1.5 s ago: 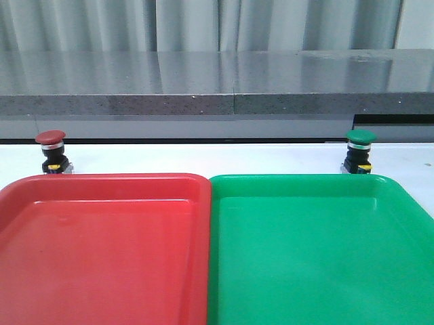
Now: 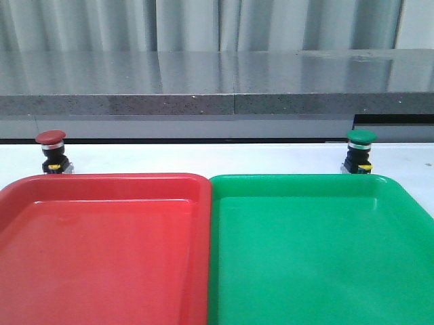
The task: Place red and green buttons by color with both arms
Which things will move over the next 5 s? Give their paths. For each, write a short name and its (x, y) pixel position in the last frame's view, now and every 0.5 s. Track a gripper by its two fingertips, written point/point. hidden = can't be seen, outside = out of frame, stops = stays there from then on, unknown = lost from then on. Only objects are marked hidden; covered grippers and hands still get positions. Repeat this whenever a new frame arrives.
red push button: (54, 154) (54, 154) (54, 154) (54, 154) (54, 154) (54, 154) (53, 121) (53, 85) (35, 179) (26, 231) (22, 233)
robot's left gripper: outside outside (24, 99)/(74, 93) (47, 129)/(91, 124) (51, 171)/(94, 166) (63, 165)/(89, 162) (64, 126)/(83, 123) (61, 91)/(82, 85) (47, 183)/(73, 178) (39, 235)/(67, 231) (33, 244)/(69, 238)

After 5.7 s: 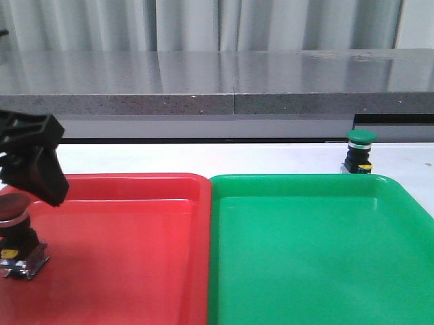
robot's left gripper: (24, 226)/(77, 217) outside outside outside outside outside outside stops

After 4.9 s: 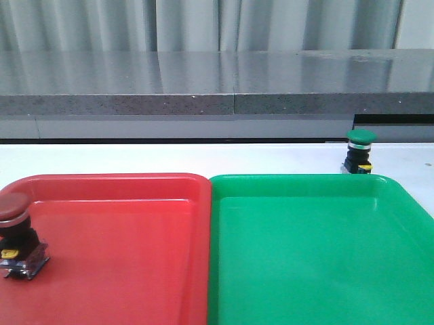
green push button: (359, 153) (359, 153) (359, 153) (359, 153) (359, 153) (359, 153) (357, 145) (351, 106) (312, 185) (311, 218) (313, 227)
robot's right gripper: outside outside outside (368, 91)/(417, 94) (336, 129)/(379, 132) (334, 157)/(373, 159) (342, 145)/(367, 146) (330, 106)/(360, 107) (286, 184)/(320, 183) (286, 220)/(321, 219) (288, 227)/(323, 225)

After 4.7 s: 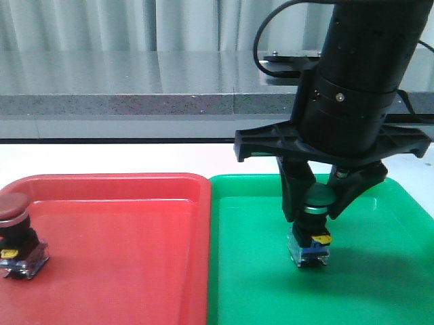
robot's right gripper: (287, 222)/(321, 221) (277, 226)/(327, 224) (282, 173)/(335, 174) (401, 114)/outside outside outside outside outside outside outside outside

